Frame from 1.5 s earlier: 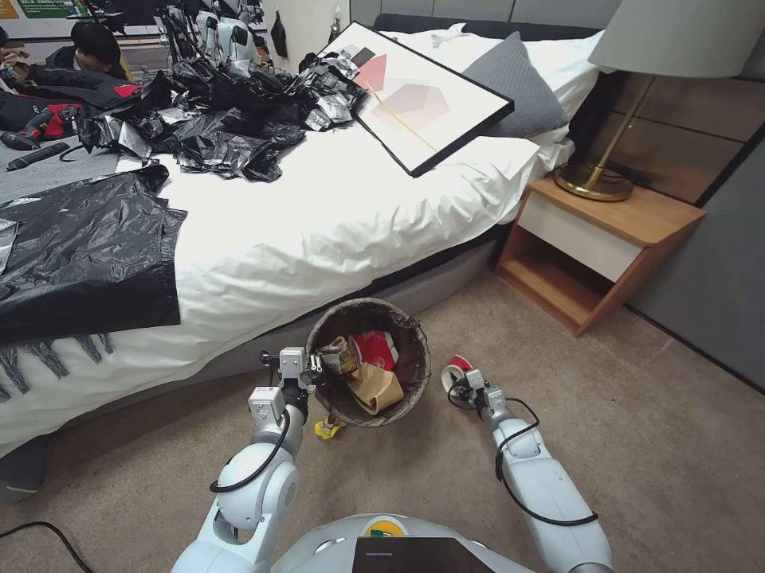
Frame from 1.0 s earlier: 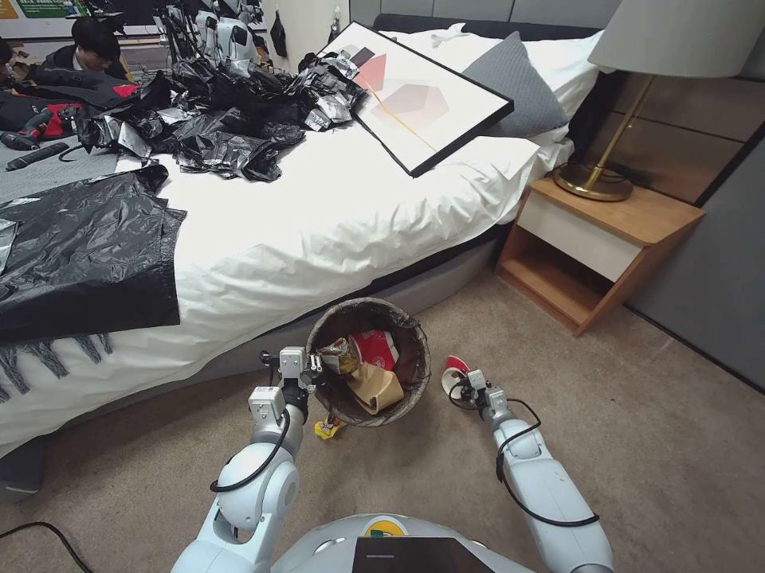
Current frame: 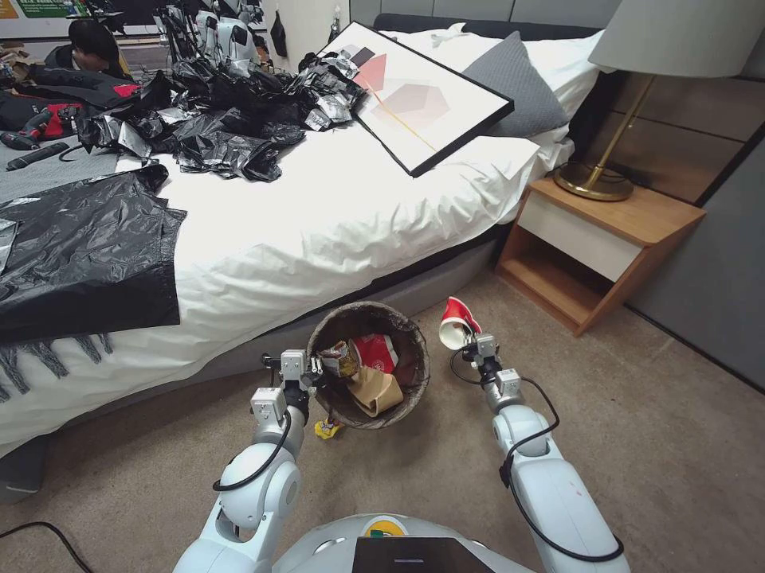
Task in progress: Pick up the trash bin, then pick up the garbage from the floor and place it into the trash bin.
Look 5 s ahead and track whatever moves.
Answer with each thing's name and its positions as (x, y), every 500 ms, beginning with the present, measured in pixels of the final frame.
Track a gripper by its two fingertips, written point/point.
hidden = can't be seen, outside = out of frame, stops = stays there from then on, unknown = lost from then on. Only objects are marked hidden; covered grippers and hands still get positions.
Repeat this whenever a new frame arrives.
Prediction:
red and white paper cup: (459, 324) (433, 322) (407, 320) (383, 323) (379, 337) (375, 350) (372, 356) (378, 353) (374, 357) (371, 355) (368, 354)
robot's right gripper: (463, 318)/(463, 318) (454, 270)/(454, 270) (448, 264)/(447, 264) (413, 295)/(413, 295) (386, 330)/(386, 331) (389, 337)/(383, 341) (401, 340)/(376, 350) (409, 347)/(374, 355) (411, 349)/(376, 354) (488, 286)/(433, 299) (530, 301)/(470, 308)

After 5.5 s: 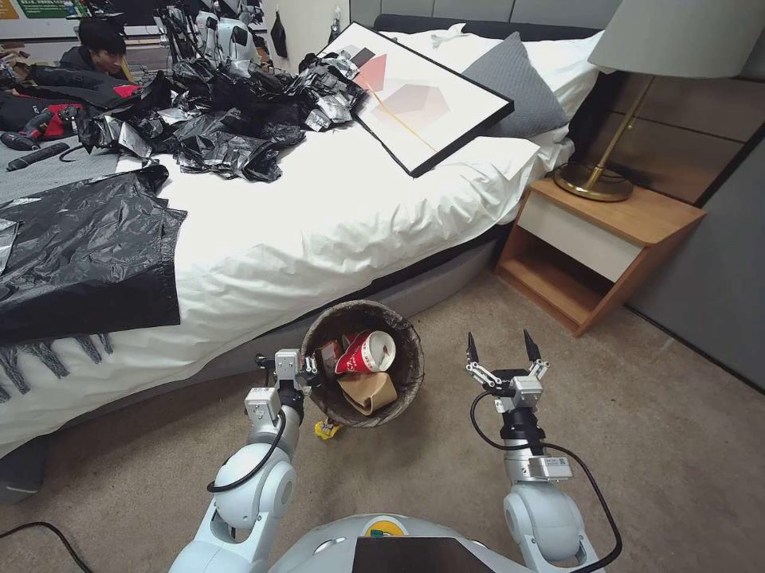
yellow snack wrapper: (339, 420) (345, 419) (350, 417) (376, 413) (419, 416) (463, 433) (480, 443) stops
robot's right gripper: (523, 331)/(470, 333) (523, 330)/(471, 333) (524, 329)/(472, 331) (523, 324)/(471, 327) (521, 323)/(470, 326) (520, 320)/(468, 322) (521, 319)/(469, 322) (512, 346)/(464, 350) (504, 398)/(461, 400) (503, 422)/(462, 426) (505, 426)/(468, 439)

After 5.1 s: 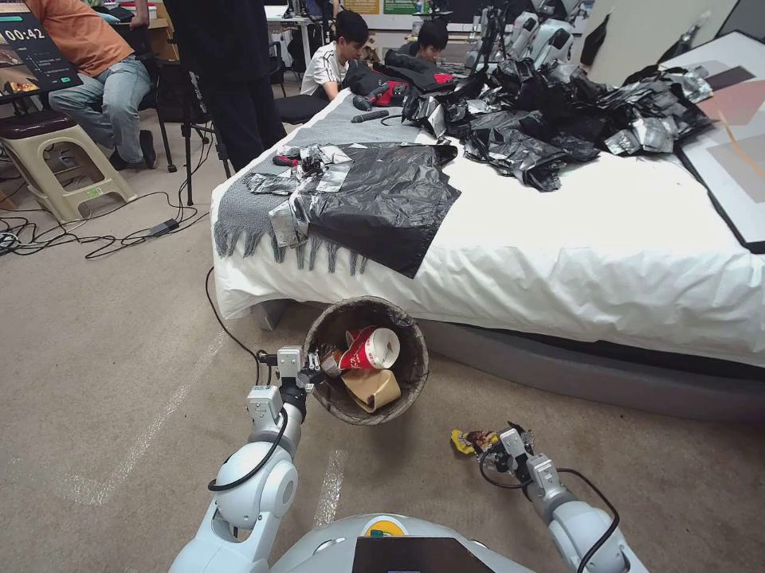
yellow snack wrapper: (483, 444) (483, 444) (483, 444) (483, 442) (483, 437) (482, 434) (480, 432) (480, 412) (482, 388) (483, 363) (444, 329)
robot's right gripper: (506, 424)/(471, 441) (506, 423)/(475, 445) (501, 427)/(473, 455) (497, 426)/(474, 456) (500, 423)/(478, 451) (493, 430)/(483, 441) (487, 434)/(487, 435) (486, 431)/(486, 431) (485, 403)/(485, 403) (489, 355)/(489, 355) (455, 313)/(454, 313)

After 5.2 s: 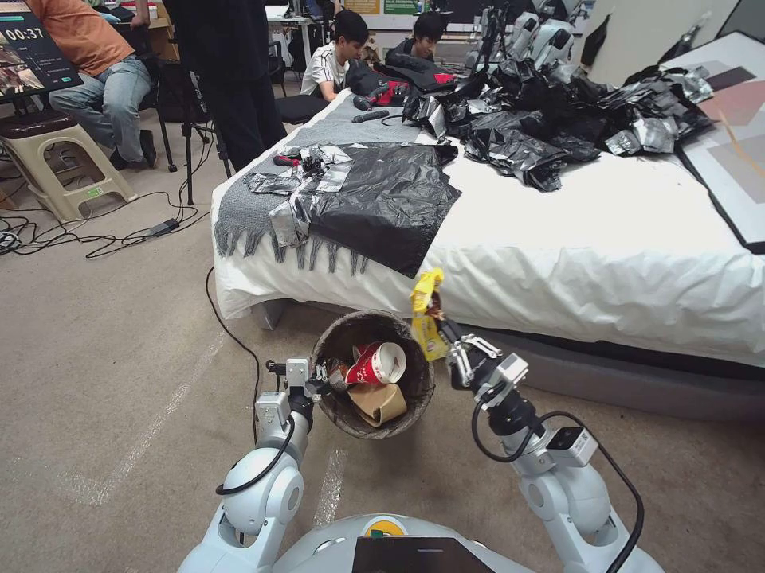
red and white paper cup: (377, 364) (380, 365) (383, 366) stops
yellow snack wrapper: (428, 315) (386, 342) (374, 355) (373, 358) (366, 370) (358, 382) (356, 382) stops
robot's right gripper: (428, 316)/(428, 317) (389, 343)/(389, 343) (380, 353)/(379, 353) (377, 357)/(377, 357) (384, 353)/(369, 365) (395, 349)/(362, 375) (408, 334)/(371, 363) (489, 319)/(438, 328) (509, 345)/(459, 347) stops

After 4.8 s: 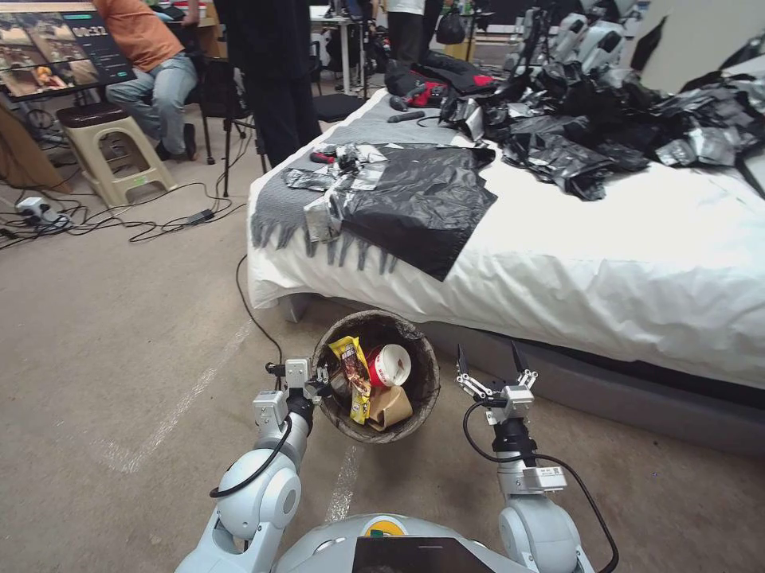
round trash bin with dark liner: (375, 376) (375, 376) (374, 376) (374, 375) (374, 374) (373, 372) (369, 371) (360, 393) (353, 397) (352, 393) (352, 390)
red and white paper cup: (387, 366) (387, 365) (386, 364) (386, 364) (385, 363) (385, 362) (381, 362) (369, 387) (363, 393) (365, 385) (366, 381)
yellow snack wrapper: (354, 377) (353, 377) (351, 376) (351, 376) (350, 375) (350, 374) (347, 375) (337, 397) (332, 405) (334, 388) (335, 378)
robot's left gripper: (329, 354)/(329, 354) (329, 353)/(329, 353) (328, 352)/(328, 352) (327, 352)/(327, 352) (326, 351)/(326, 351) (326, 350)/(326, 350) (326, 349)/(326, 349) (321, 353)/(321, 353) (311, 385)/(312, 385) (305, 396)/(317, 393) (299, 399)/(328, 391)

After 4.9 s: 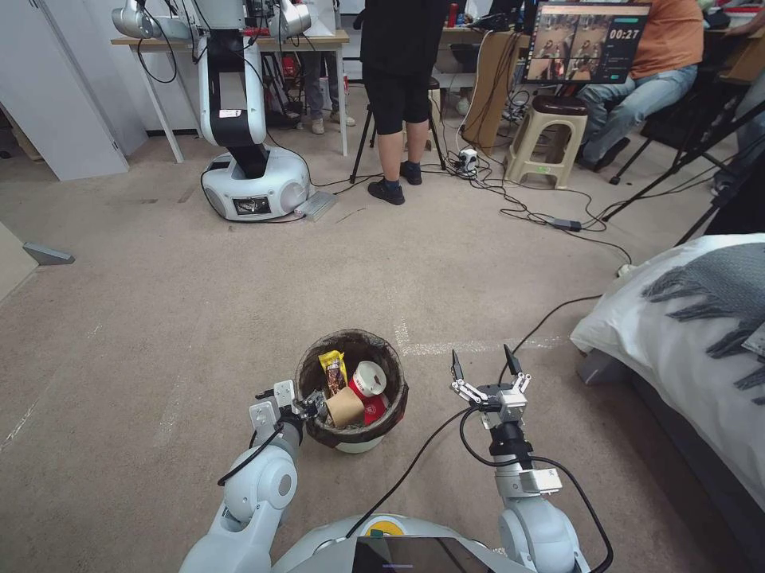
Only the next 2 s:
robot's left gripper: (299, 400)/(327, 392) (298, 394)/(328, 386) (295, 368)/(327, 361) (282, 326)/(325, 328) (259, 342)/(309, 343)
robot's right gripper: (503, 346)/(454, 351) (502, 347)/(453, 352) (502, 347)/(453, 352) (509, 346)/(459, 349) (516, 330)/(465, 333)

